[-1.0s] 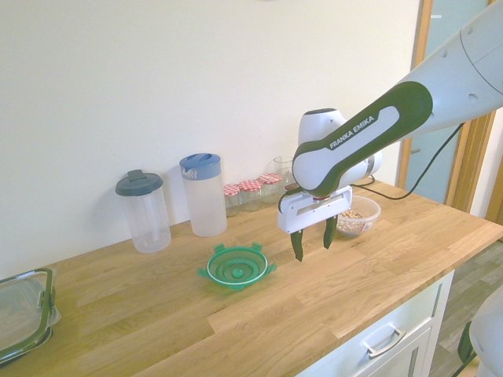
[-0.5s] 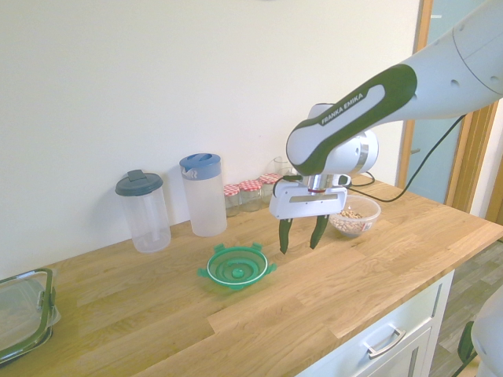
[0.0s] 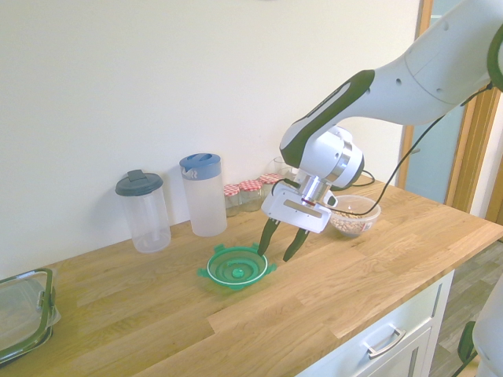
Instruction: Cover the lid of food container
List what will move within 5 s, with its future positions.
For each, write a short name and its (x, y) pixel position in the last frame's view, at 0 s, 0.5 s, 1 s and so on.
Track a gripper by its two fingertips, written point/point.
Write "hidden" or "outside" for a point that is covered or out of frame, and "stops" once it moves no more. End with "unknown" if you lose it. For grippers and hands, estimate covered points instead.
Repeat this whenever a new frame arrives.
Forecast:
green round container lid: (237, 267) (237, 267) (236, 266) (235, 266) (233, 265) (230, 256) (266, 209) (332, 180) (361, 175) (367, 176) (374, 178)
robot gripper: (260, 255)/(285, 261) (244, 262)/(269, 269) (236, 260)/(262, 268) (241, 265)/(260, 268) (247, 270)/(257, 269) (244, 260)/(252, 260) (281, 207)/(288, 205) (343, 172)/(349, 168) (367, 166)/(370, 161) (368, 170)/(370, 164) (371, 174)/(372, 167)

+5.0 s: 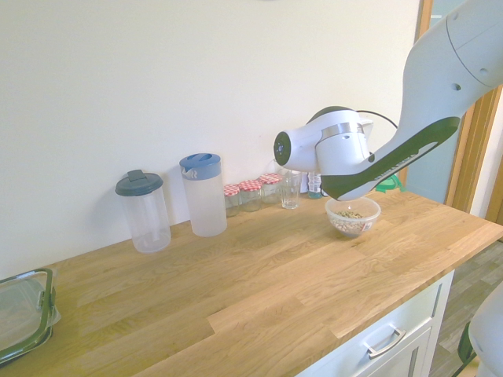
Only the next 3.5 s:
green round container lid: (374, 178) (368, 188) (357, 188) (355, 191) (355, 195) (354, 199) (352, 203) (351, 207)
robot gripper: (371, 174)/(372, 167) (364, 184)/(366, 178) (353, 187)/(354, 180) (350, 191)/(352, 183) (349, 195)/(351, 185) (336, 204)/(345, 191) (319, 214)/(336, 199) (302, 225)/(326, 206)

